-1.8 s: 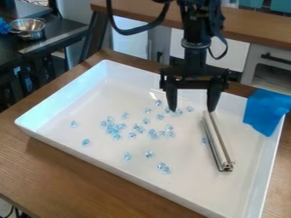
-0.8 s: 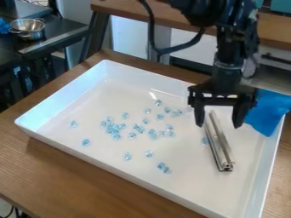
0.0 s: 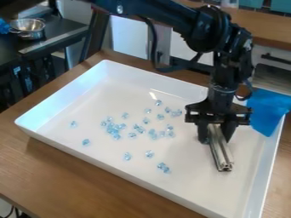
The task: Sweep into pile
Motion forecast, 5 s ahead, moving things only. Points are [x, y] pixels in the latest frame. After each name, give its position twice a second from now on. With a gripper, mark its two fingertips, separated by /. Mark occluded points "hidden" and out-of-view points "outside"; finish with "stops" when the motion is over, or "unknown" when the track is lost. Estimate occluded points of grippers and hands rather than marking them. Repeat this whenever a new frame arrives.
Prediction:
silver aluminum bar: [217, 141] [192, 140] [156, 130] [114, 124] [95, 109] [94, 99] [129, 119] [165, 139] [177, 148] [150, 140] [120, 131]
small blue beads: [140, 129] [138, 129] [132, 129] [112, 130] [94, 128] [82, 127] [82, 127] [82, 127] [82, 126] [80, 126] [76, 125]
black robot gripper: [203, 143]/[226, 142] [179, 142]/[203, 142] [145, 132]/[166, 131] [103, 126]/[123, 125] [85, 113]/[105, 111] [83, 105]/[104, 101] [118, 122]/[139, 121] [154, 140]/[175, 141] [165, 147]/[186, 150] [138, 138]/[158, 142] [110, 129]/[129, 133]

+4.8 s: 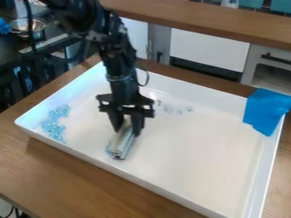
silver aluminum bar: [128, 134] [109, 127] [89, 119] [111, 109] [165, 129] [188, 126] [186, 118] [171, 113] [143, 105] [122, 99] [115, 89]
small blue beads: [77, 125] [74, 124] [71, 122] [70, 122] [70, 122] [70, 122] [69, 121] [68, 121] [65, 120] [62, 120] [62, 120]
black robot gripper: [117, 132]/[137, 136] [100, 125]/[118, 129] [84, 117]/[100, 123] [105, 107]/[122, 113] [157, 127]/[175, 132] [176, 125]/[195, 131] [175, 120]/[194, 123] [160, 115]/[179, 117] [134, 109]/[151, 107] [113, 107]/[129, 99] [106, 98]/[120, 86]

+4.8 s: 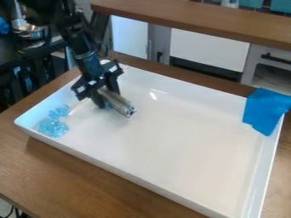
silver aluminum bar: [112, 100] [120, 73] [142, 63] [130, 81] [112, 97] [91, 107] [97, 94] [121, 76] [129, 79] [119, 87] [94, 101]
small blue beads: [61, 120] [62, 119] [62, 119] [62, 120] [60, 121] [58, 122] [57, 123] stops
black robot gripper: [103, 108]/[118, 98] [110, 84]/[123, 69] [131, 72]/[142, 58] [119, 89]/[131, 77] [101, 105]/[115, 94] [80, 116]/[96, 105] [85, 103]/[100, 91] [109, 84]/[121, 72] [118, 86]/[129, 74] [108, 95]/[121, 83] [83, 110]/[98, 98]

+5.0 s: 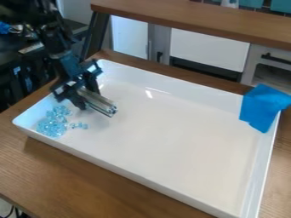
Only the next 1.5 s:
silver aluminum bar: [94, 101] [74, 108] [71, 112] [67, 116]
black robot gripper: [83, 110]/[98, 98] [64, 115]/[83, 103] [64, 107]/[89, 95] [65, 99]/[95, 88]

